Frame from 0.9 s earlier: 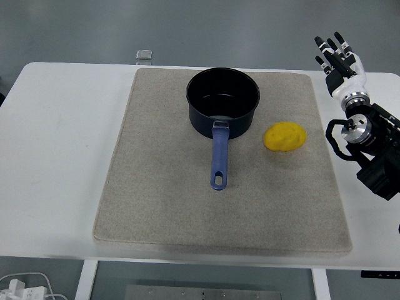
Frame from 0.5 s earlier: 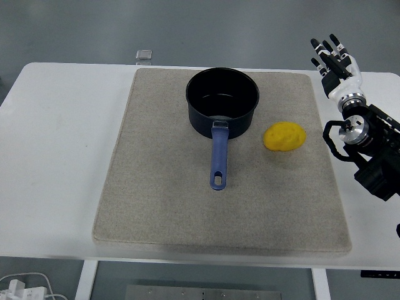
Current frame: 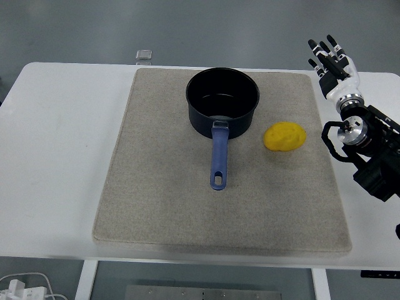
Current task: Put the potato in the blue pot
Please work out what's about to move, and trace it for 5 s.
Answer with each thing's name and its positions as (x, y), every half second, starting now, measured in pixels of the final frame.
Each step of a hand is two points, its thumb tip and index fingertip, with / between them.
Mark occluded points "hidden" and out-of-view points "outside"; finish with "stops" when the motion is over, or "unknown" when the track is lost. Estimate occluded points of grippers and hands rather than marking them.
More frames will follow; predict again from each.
white and black robot hand: (317, 53)/(329, 36) (322, 70)/(328, 44) (307, 101)/(312, 65) (280, 136)/(283, 93) (278, 146)/(276, 100) (280, 152)/(275, 108) (275, 154)/(269, 111) (273, 154)/(267, 114) (274, 152)/(268, 119) (275, 150)/(269, 123) (274, 145)/(270, 120)

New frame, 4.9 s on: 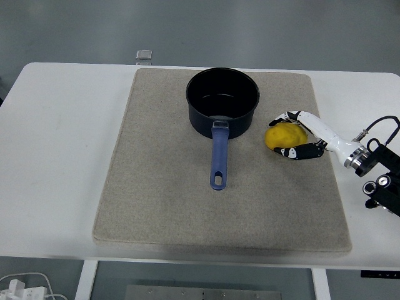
yellow potato: (286, 137) (288, 116) (276, 83) (244, 68) (224, 75) (222, 78) (224, 79) (223, 91) (212, 99) stops
white and black robot hand: (274, 149)/(269, 124) (275, 129)/(271, 104) (262, 96)/(260, 69) (232, 80)/(228, 53) (211, 86)/(207, 60) (209, 89)/(206, 65) (211, 89)/(209, 65) (214, 90)/(212, 63) (215, 79)/(220, 39) (262, 48)/(269, 21) (309, 21)/(316, 10)

